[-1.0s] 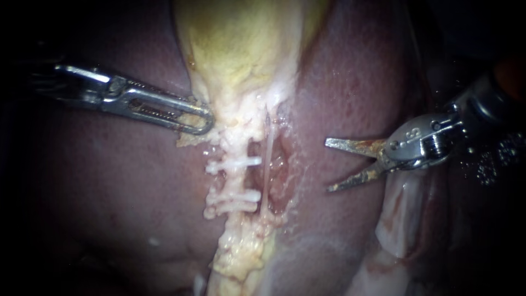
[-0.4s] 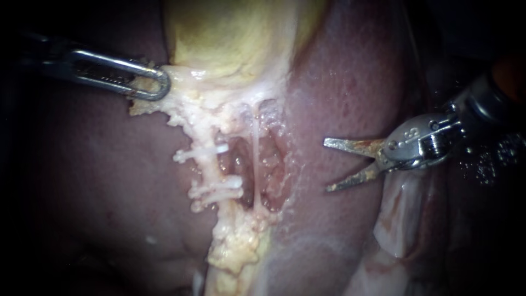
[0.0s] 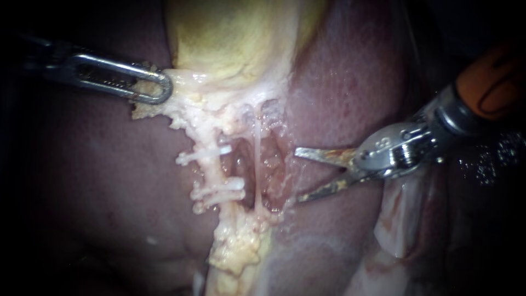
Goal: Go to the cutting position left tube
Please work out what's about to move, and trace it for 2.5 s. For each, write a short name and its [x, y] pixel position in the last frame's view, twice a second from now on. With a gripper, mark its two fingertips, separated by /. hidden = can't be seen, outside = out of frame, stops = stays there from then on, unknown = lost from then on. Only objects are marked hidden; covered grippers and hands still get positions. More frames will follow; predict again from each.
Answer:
pale duct with white clips: [214, 172] [214, 172] [214, 172] [214, 172] [206, 176] [199, 179]
right gripper: [295, 152]/[298, 200] [234, 161]/[238, 204] [234, 151]/[238, 193] [220, 156]/[222, 198] [190, 162]/[191, 205] [160, 169]/[161, 212]

